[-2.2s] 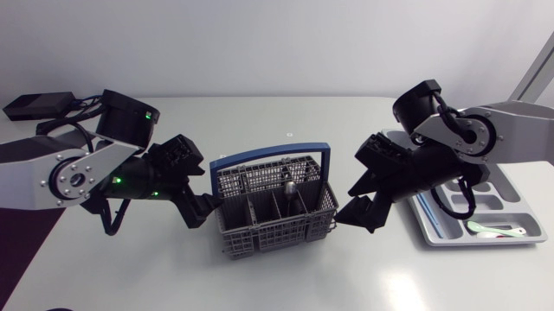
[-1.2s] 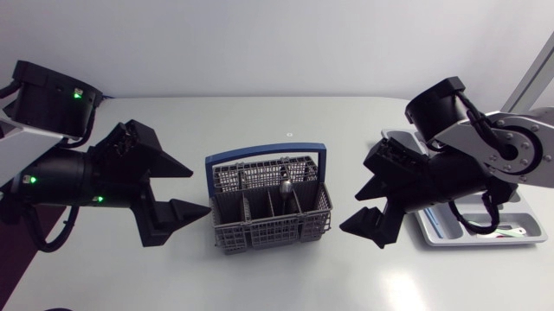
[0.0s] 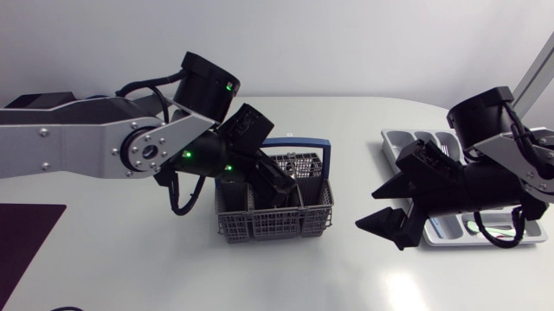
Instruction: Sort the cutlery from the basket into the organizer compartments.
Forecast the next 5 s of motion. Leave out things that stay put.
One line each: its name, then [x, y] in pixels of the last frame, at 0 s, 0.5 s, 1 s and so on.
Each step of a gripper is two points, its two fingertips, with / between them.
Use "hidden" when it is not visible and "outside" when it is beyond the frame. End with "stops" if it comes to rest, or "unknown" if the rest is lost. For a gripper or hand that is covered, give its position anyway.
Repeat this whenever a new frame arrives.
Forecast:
grey cutlery basket with blue handle: [274, 193] [265, 185] [262, 180] [261, 180] [261, 180] [261, 180] [262, 179] [265, 178] [271, 180] [275, 183] [278, 184]
small metal spoon: hidden [280, 187] [277, 184] [276, 183] [276, 183] [276, 183] [277, 183] [279, 182] [286, 182] [290, 184] [292, 185]
robot's left gripper: [275, 174]/[293, 192] [235, 165]/[253, 178] [216, 159]/[234, 171] [243, 192]/[259, 213] [268, 176]/[282, 189] [266, 175]/[281, 185] [268, 178]/[283, 188] [274, 177]/[287, 186] [282, 182]/[288, 186] [292, 190]/[294, 192] [292, 190]/[295, 192]
robot's right gripper: [354, 228]/[373, 198] [351, 234]/[368, 203] [349, 236]/[367, 204] [344, 240]/[362, 207] [343, 239]/[361, 207] [344, 237]/[362, 204] [344, 237]/[362, 205] [344, 240]/[362, 207] stops

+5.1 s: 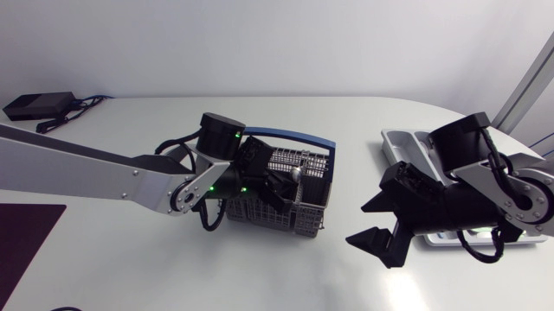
small metal spoon: [293, 186] [295, 183] hidden hidden hidden [288, 172] [294, 172] [301, 195] [307, 204] [302, 209] [320, 210]
robot's left gripper: [291, 189]/[293, 191] [295, 176]/[299, 179] [296, 186]/[300, 189] [298, 186]/[300, 187] [295, 185]/[295, 185] [295, 164]/[295, 165] [304, 176]/[304, 176] [310, 197]/[310, 197] [315, 204]/[315, 204] [306, 187]/[309, 197] [275, 153]/[282, 164]
robot's right gripper: [345, 244]/[363, 211] [345, 244]/[363, 212] [345, 244]/[362, 212] [345, 245]/[362, 213] [345, 246]/[362, 213] [347, 240]/[365, 206] [342, 231]/[360, 188] [311, 231]/[326, 181] [292, 227]/[300, 197] [295, 219]/[296, 216] [315, 212]/[315, 212]

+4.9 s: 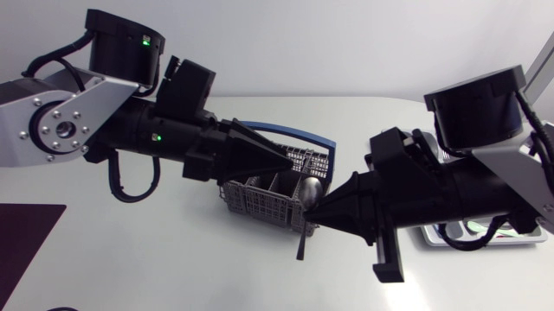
small metal spoon: [307, 213] [372, 202] [436, 192] [500, 182] [517, 198] [524, 213] [505, 228] [495, 234] stops
robot's left gripper: [288, 165]/[294, 177] [236, 139]/[254, 154] [214, 133]/[241, 153] [215, 140]/[243, 162] [217, 142]/[245, 166] [219, 145]/[247, 169] [218, 146]/[246, 171] [196, 142]/[225, 162] [189, 158]/[211, 173] [206, 175]/[209, 176] [223, 185]/[223, 185]
robot's right gripper: [302, 219]/[302, 218] [381, 178]/[381, 178] [453, 172]/[453, 172] [495, 185]/[495, 185] [513, 204]/[513, 204] [526, 216]/[526, 216] [511, 231]/[512, 228] [496, 233]/[518, 205] [409, 203]/[430, 171] [353, 199]/[356, 195] [326, 189]/[326, 189]

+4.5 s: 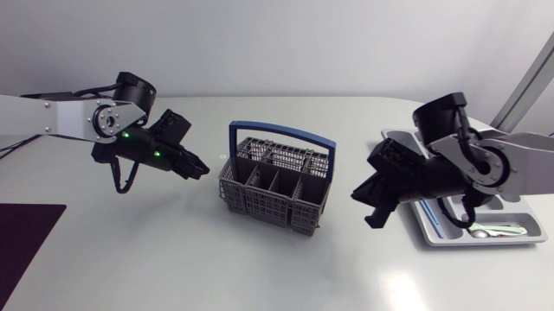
grey cutlery basket with blue handle: [277, 181] [270, 178] [263, 176] stops
robot's left gripper: [206, 175]/[209, 176] [223, 185]/[223, 185] [212, 193]/[212, 193] [201, 186]/[201, 186] [203, 144]/[203, 144] [217, 148]/[217, 148] [217, 154]/[217, 154] [204, 149]/[204, 149] [201, 172]/[201, 172] [212, 182]/[212, 182] [206, 181]/[206, 181]
robot's right gripper: [353, 199]/[356, 195] [326, 189]/[326, 189] [313, 178]/[313, 178] [323, 170]/[323, 170] [320, 142]/[320, 142] [308, 149]/[308, 149] [309, 152]/[309, 152] [316, 146]/[316, 146] [327, 172]/[327, 172] [320, 174]/[320, 174] [326, 172]/[326, 172]

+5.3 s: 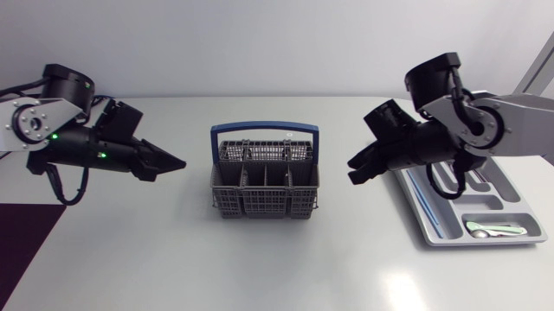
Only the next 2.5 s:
robot's left gripper: [187, 172]/[187, 172] [146, 154]/[166, 170] [110, 148]/[144, 169] [65, 141]/[114, 159] [65, 165]/[116, 179] [70, 188]/[119, 194]
robot's right gripper: [349, 166]/[349, 166] [376, 165]/[401, 151] [403, 167]/[444, 146] [442, 167]/[497, 149] [443, 180]/[499, 170] [436, 191]/[487, 189]

